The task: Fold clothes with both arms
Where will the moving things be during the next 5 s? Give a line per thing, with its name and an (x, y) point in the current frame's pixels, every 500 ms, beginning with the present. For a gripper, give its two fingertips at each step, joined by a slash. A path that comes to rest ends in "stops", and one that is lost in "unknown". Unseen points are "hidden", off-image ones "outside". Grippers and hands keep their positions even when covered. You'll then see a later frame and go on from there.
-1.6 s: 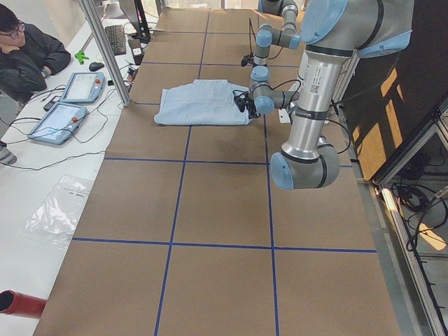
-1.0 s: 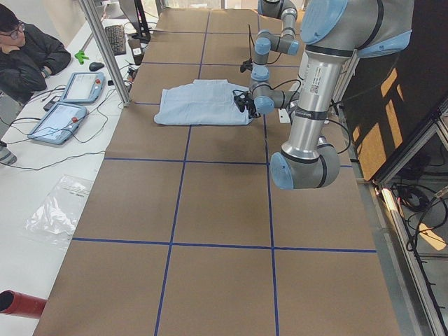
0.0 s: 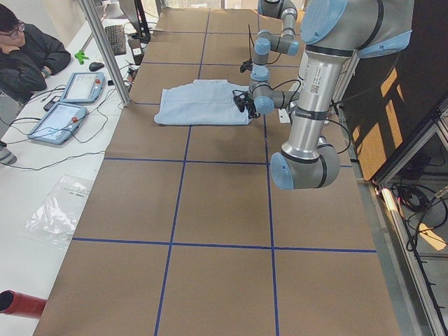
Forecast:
light blue shirt: (205, 104) (205, 104) (205, 104) (205, 104) (205, 104) (205, 104) (205, 104) (205, 103) (210, 103) (223, 102) (233, 103)
robot's left gripper: (250, 118)/(250, 118) (250, 118)/(250, 118) (250, 119)/(250, 119) (250, 119)/(250, 119) (250, 120)/(250, 119) (250, 120)/(250, 120) (250, 120)/(250, 120) (250, 118)/(250, 118) (254, 108)/(254, 108) (269, 96)/(269, 96) (281, 91)/(281, 91)
robot's right gripper: (253, 98)/(257, 93) (252, 98)/(259, 90) (252, 98)/(259, 90) (253, 98)/(259, 91) (253, 98)/(259, 91) (253, 98)/(258, 92) (255, 95)/(255, 95) (254, 91)/(254, 91) (254, 85)/(254, 85) (263, 77)/(263, 77) (276, 70)/(276, 70)

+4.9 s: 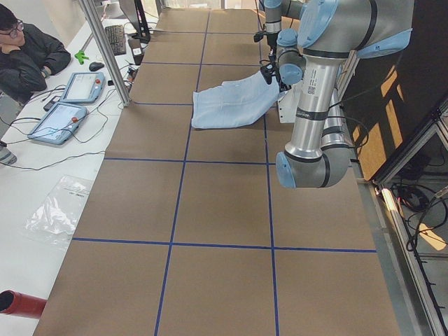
light blue shirt: (234, 102) (229, 104) (224, 106) (220, 106) stops
robot's left gripper: (281, 92)/(281, 92) (271, 92)/(271, 92) (239, 94)/(238, 94) (211, 105)/(211, 105) (202, 112)/(202, 111) (201, 113)/(200, 109) (196, 119)/(192, 104) (187, 127)/(186, 112) (162, 157)/(168, 140) (160, 219)/(172, 198) (180, 249)/(190, 224)
robot's right gripper: (276, 70)/(276, 70) (261, 70)/(261, 70) (232, 73)/(232, 73) (207, 84)/(207, 84) (200, 89)/(200, 89) (196, 90)/(199, 88) (191, 87)/(198, 81) (188, 69)/(193, 62) (193, 32)/(192, 23) (208, 12)/(206, 6) (217, 5)/outside

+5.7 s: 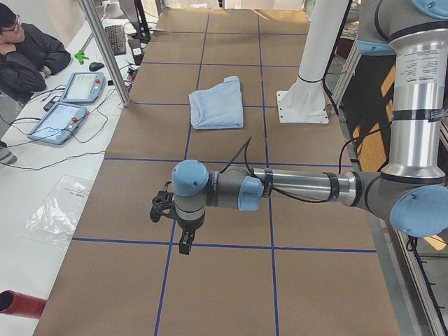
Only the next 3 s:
robot's left gripper: (188, 249)/(195, 224) (199, 248)/(204, 222) stops

